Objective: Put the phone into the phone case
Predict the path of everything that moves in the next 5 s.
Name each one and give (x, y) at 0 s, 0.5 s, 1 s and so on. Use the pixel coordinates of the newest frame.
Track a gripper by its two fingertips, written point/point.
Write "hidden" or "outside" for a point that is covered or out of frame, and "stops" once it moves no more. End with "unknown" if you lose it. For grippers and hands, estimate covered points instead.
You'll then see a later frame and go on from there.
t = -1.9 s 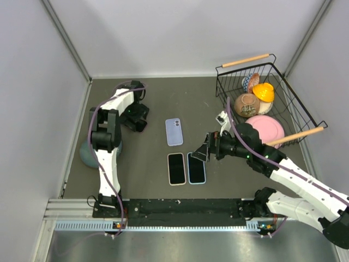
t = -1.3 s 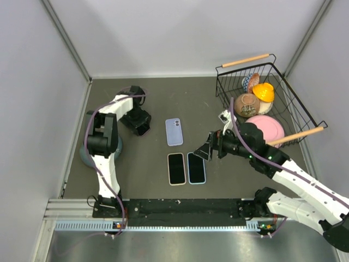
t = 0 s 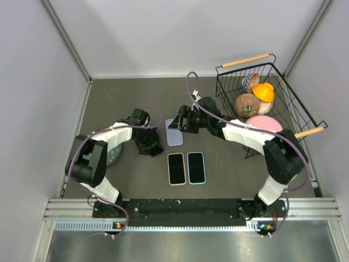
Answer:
black-screen phone: (153, 143) (156, 145) (156, 146) (157, 145) (161, 137) (173, 128) (176, 129) stops
robot's left gripper: (152, 154)/(163, 148) (154, 157)/(165, 152) (154, 158)/(165, 154) (153, 158)/(164, 153) (152, 154)/(166, 149) (156, 140)/(162, 138) (162, 134)/(162, 134) (166, 133)/(166, 133) (167, 133)/(167, 133) (168, 134)/(168, 134) (168, 137)/(168, 137)
robot's right gripper: (170, 127)/(180, 130) (162, 132)/(170, 135) (159, 140)/(162, 141) (160, 140)/(160, 140) (162, 133)/(162, 133) (179, 122)/(179, 122) (180, 122)/(180, 122) (180, 124)/(180, 124) stops

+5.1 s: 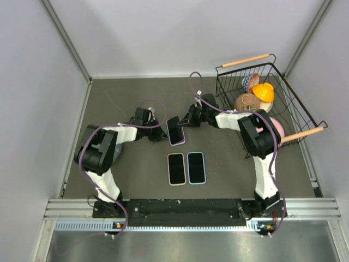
robot's left gripper: (168, 138)/(168, 138) (168, 140)/(168, 140) (161, 138)/(165, 135) (166, 135)/(170, 133) (168, 136)/(169, 135) (167, 137)/(168, 136) (168, 140)/(169, 139) (168, 141)/(169, 140) (163, 140)/(168, 136) (157, 126)/(163, 122) (164, 129)/(167, 126)
robot's right gripper: (179, 125)/(179, 125) (179, 126)/(180, 127) (178, 127)/(186, 129) (177, 129)/(186, 131) (172, 132)/(182, 134) (169, 126)/(176, 130) (171, 128)/(174, 130) (172, 131)/(176, 132) (177, 134)/(177, 134) (177, 122)/(177, 122) (177, 129)/(177, 129)

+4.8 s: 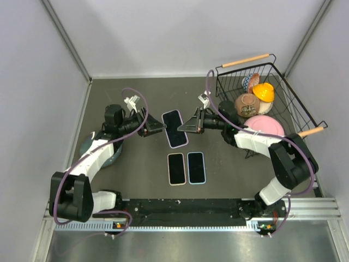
black-screen phone: (175, 129) (173, 129) (173, 130) (173, 130) (176, 132) (177, 141) (178, 150) (178, 147) stops
lavender phone case: (175, 129) (173, 129) (173, 130) (173, 130) (176, 132) (177, 141) (178, 150) (178, 147) stops
robot's left gripper: (162, 129)/(166, 125) (169, 129)/(170, 127) (172, 129)/(172, 129) (172, 128)/(172, 127) (173, 128)/(173, 128) (176, 139)/(176, 139) (177, 148)/(177, 148) (177, 145)/(177, 145) (177, 145)/(178, 145) (177, 143)/(177, 143) (176, 136)/(176, 136)
robot's right gripper: (178, 129)/(178, 129) (176, 129)/(176, 129) (178, 134)/(179, 136) (183, 144)/(184, 145) (184, 144)/(184, 144) (187, 139)/(190, 139) (185, 135)/(186, 134) (185, 131)/(185, 131) (181, 140)/(184, 139) (182, 142)/(182, 142) (183, 145)/(183, 145)

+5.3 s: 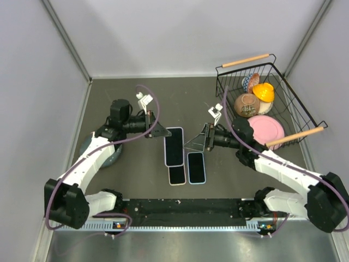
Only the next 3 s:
black-screen phone: (174, 147) (158, 154) (156, 167) (156, 169) stops
lavender phone case: (174, 147) (158, 154) (156, 167) (156, 169) stops
robot's left gripper: (170, 133)/(170, 133) (153, 145)/(154, 144) (154, 157)/(155, 156) (150, 159)/(155, 157) (144, 147)/(158, 143) (150, 131)/(160, 135) (148, 132)/(158, 139)
robot's right gripper: (184, 145)/(188, 143) (193, 143)/(201, 139) (195, 145)/(202, 139) (197, 147)/(204, 142) (201, 145)/(212, 141) (209, 134)/(221, 130) (211, 132)/(224, 129)

